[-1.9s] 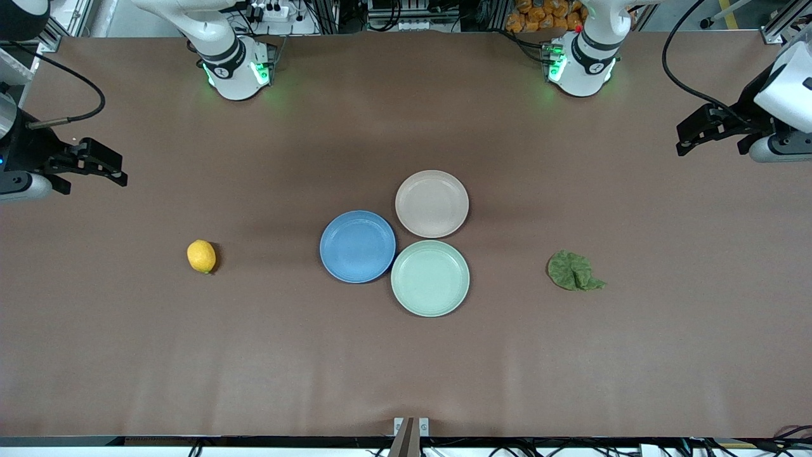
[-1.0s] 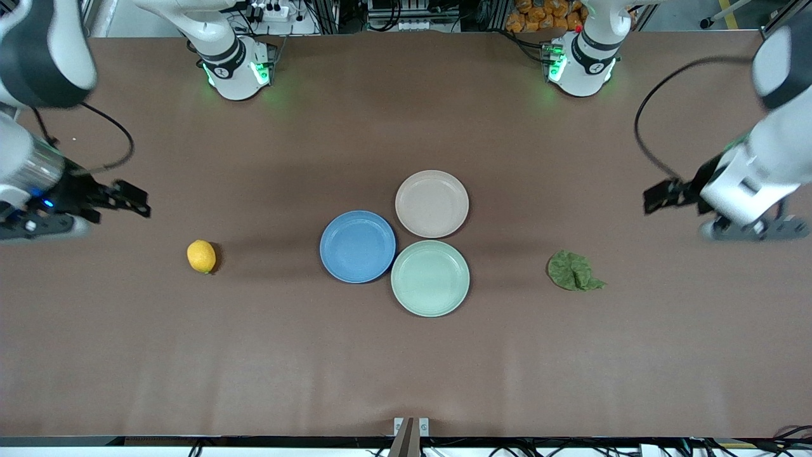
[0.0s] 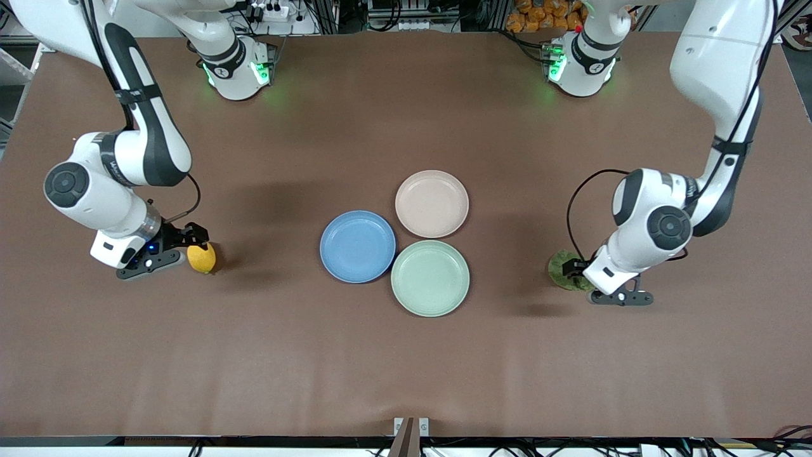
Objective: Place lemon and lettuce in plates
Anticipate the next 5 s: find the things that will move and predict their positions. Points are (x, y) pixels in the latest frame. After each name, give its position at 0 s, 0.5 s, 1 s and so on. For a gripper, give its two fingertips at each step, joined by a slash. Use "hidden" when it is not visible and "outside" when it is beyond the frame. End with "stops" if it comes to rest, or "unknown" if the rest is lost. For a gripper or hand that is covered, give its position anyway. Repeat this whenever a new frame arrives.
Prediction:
yellow lemon: (202, 256) (202, 256) (202, 256) (202, 256) (201, 258) (200, 260) (201, 263) (221, 266) (290, 257) (351, 250) (357, 249)
green lettuce leaf: (574, 272) (574, 272) (574, 272) (570, 271) (525, 252) (474, 225) (434, 205) (427, 211) stops
robot's left gripper: (571, 277)/(607, 277) (559, 278)/(590, 279) (566, 279)/(582, 280) (573, 281)/(575, 281) (520, 261)/(522, 261) (470, 234)/(472, 234) (434, 208)/(435, 207) (431, 209)/(438, 206) (420, 219)/(449, 207) (477, 233)/(515, 217) (536, 228)/(579, 214)
robot's right gripper: (168, 259)/(204, 247) (169, 265)/(204, 251) (155, 262)/(191, 251) (167, 262)/(202, 252) (173, 261)/(207, 252) (178, 259)/(211, 251) (189, 259)/(210, 255) (204, 264)/(226, 257) (278, 254)/(300, 247) (341, 245)/(363, 241) (345, 248)/(368, 245)

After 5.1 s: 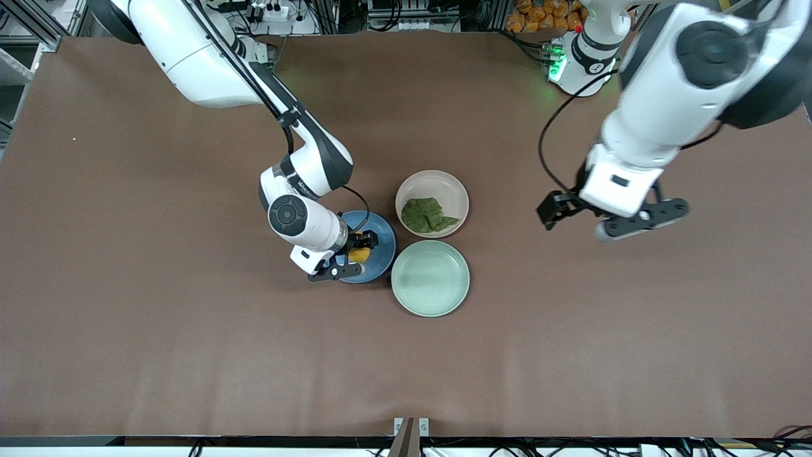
robot's left gripper: (549, 226)/(594, 213) (624, 217)/(672, 206) (664, 201)/(716, 192) (692, 189)/(747, 181) (684, 180)/(740, 174) (697, 180)/(753, 174) stops
robot's right gripper: (343, 250)/(371, 245) (312, 255)/(348, 251) (195, 255)/(239, 253) (115, 212)/(166, 210) (104, 208)/(154, 207) (104, 209)/(155, 207) (103, 210)/(154, 208) (100, 210)/(152, 208) (95, 211)/(148, 209) (91, 208)/(145, 206) (96, 201)/(147, 199)

